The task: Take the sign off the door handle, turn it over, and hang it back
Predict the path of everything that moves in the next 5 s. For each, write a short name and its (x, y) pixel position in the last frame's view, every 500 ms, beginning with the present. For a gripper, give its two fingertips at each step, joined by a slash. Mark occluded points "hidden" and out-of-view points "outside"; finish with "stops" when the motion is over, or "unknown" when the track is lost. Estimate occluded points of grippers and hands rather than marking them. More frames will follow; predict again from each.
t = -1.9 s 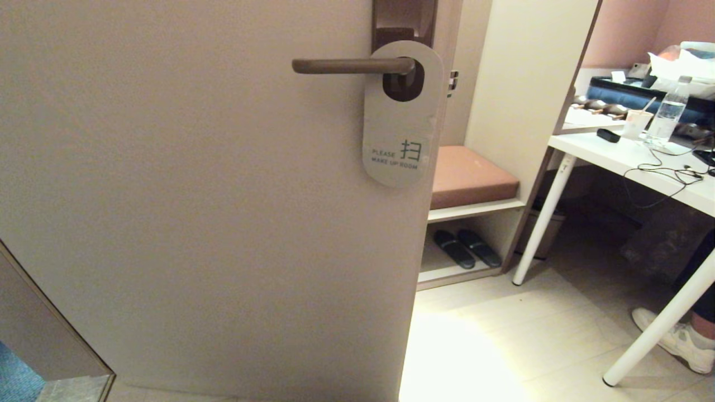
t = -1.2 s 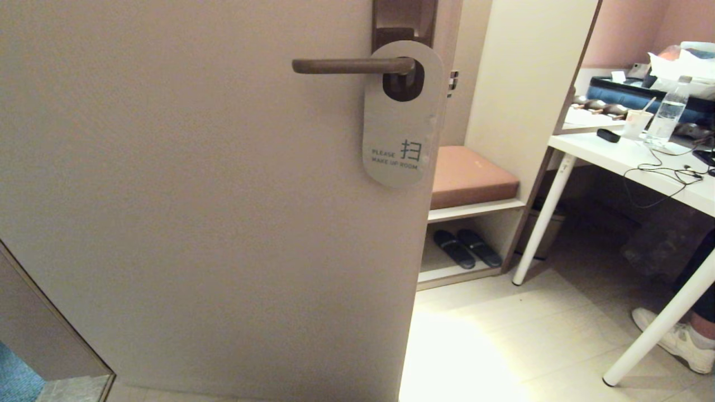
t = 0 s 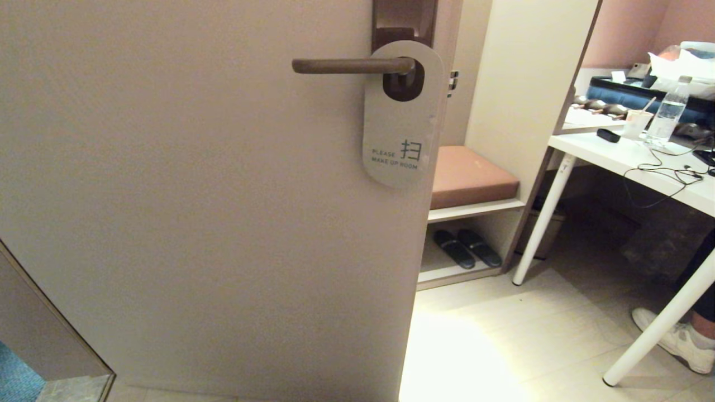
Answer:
robot's right gripper: outside outside outside outside outside (661, 109)/(662, 109) (581, 135)/(581, 135) (516, 159)/(516, 158) (490, 166)/(482, 146) (476, 168)/(465, 138) (469, 163)/(459, 131)

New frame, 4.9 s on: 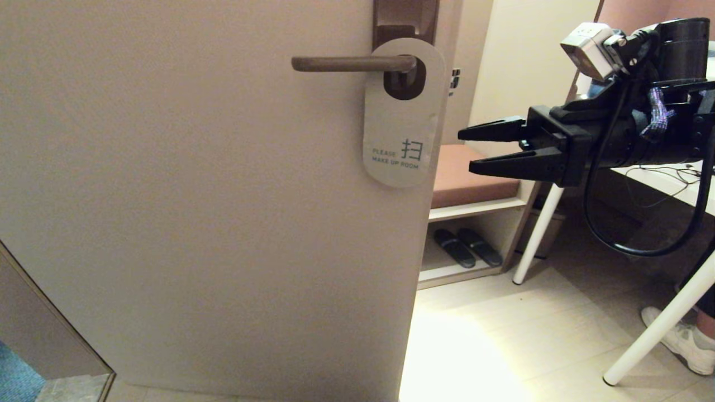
robot's right gripper: (470, 162)/(460, 130) (450, 175)/(439, 142) (433, 146)/(424, 130) (424, 151)/(417, 134) (404, 149)/(400, 124) (398, 150)/(396, 125) (384, 145)/(391, 123) (383, 150)/(390, 130) (385, 146)/(391, 126) (389, 135)/(391, 127) (393, 132)/(393, 131)

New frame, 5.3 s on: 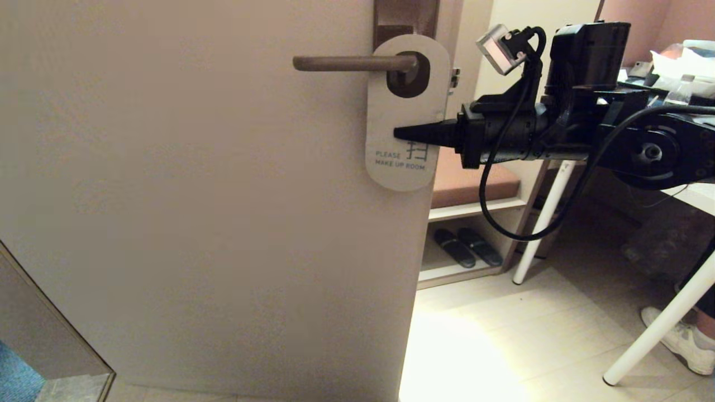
white door hanger sign: (407, 113) (408, 115) (410, 114) (412, 113) (413, 112) (415, 110) (413, 110) (406, 113) (397, 103) (385, 96) (366, 98)
robot's right gripper: (395, 128)/(395, 128) (395, 131)/(396, 130) (399, 126)/(400, 126) (403, 133)/(405, 132) (403, 130)/(405, 130) (407, 123)/(409, 123) (403, 129)/(405, 129) (398, 136)/(400, 136) (384, 126)/(386, 126) (375, 115)/(377, 114) (356, 116)/(357, 116)

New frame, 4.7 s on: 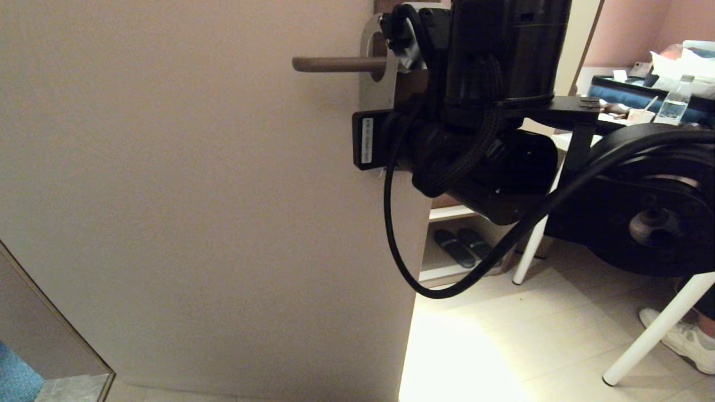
white door hanger sign: (378, 96) (357, 99) (336, 102) (316, 105) (306, 102) (297, 101) (280, 115) (262, 126) (256, 127) (281, 127) (326, 131)
robot's right gripper: (367, 116)/(369, 115) (342, 115)/(344, 115) (320, 117)/(322, 117) (302, 124)/(304, 124) (295, 119)/(297, 119) (290, 118)/(292, 118) (276, 131)/(278, 131) (253, 143)/(256, 143) (247, 147)/(250, 147) (274, 160)/(276, 159) (330, 172)/(332, 171)

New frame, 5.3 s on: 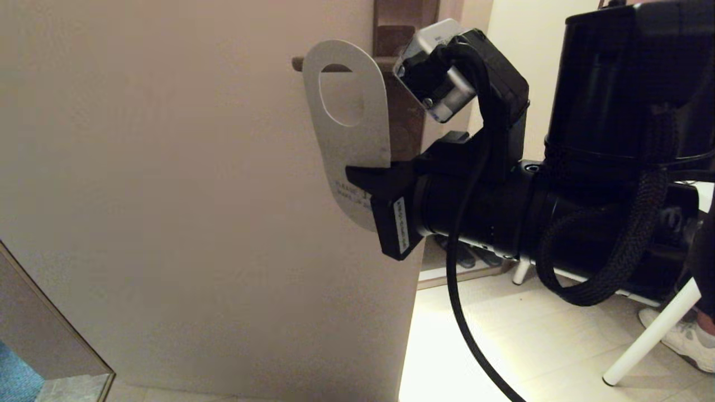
white door hanger sign: (351, 133) (344, 157) (356, 162) (400, 167) (459, 183) (498, 215) (481, 202) (469, 200) (459, 196) (455, 188) (452, 191)
robot's left gripper: outside outside outside outside outside outside outside (4, 347)/(6, 348) (82, 305)/(83, 306) (147, 269)/(148, 269) (210, 232)/(210, 233)
robot's right gripper: (344, 166)/(346, 165) (340, 192)/(341, 191) (347, 197)/(349, 195) (386, 212)/(388, 210) (431, 234)/(432, 232) (474, 259)/(474, 256) (459, 240)/(459, 238) (443, 241)/(443, 239) (441, 232)/(441, 230) (436, 224)/(436, 222) (434, 234)/(434, 232)

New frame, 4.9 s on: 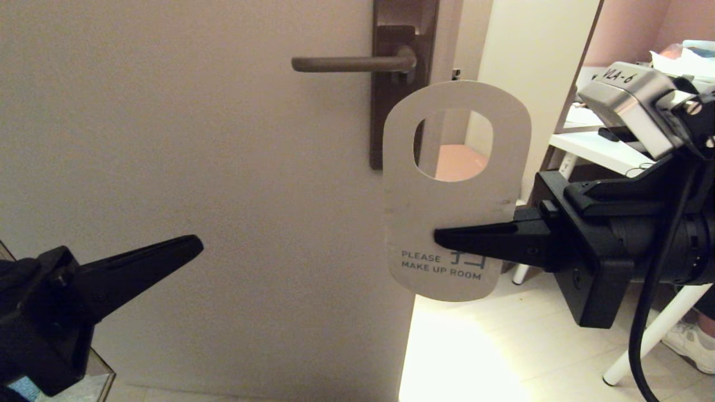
white door hanger sign: (454, 190) (446, 194) (439, 201) (432, 210) (423, 218) (415, 226) (404, 234) (386, 241) (367, 249) (354, 249) (347, 242)
robot's left gripper: (198, 245)/(198, 246) (242, 231)/(242, 232) (271, 230)/(272, 231) (294, 234)/(295, 235) (297, 231)/(307, 247) (301, 208)/(324, 249) (316, 214)/(346, 272) (327, 223)/(361, 301) (333, 227)/(369, 315) (334, 232)/(371, 326) (336, 236)/(373, 332)
robot's right gripper: (435, 230)/(435, 228) (429, 236)/(429, 234) (421, 244)/(420, 241) (417, 255)/(417, 253) (415, 259)/(415, 257) (411, 264)/(411, 262) (392, 287)/(392, 284) (378, 279)/(378, 276) (359, 300)/(359, 297) (350, 299)/(350, 296) (341, 287)/(341, 284)

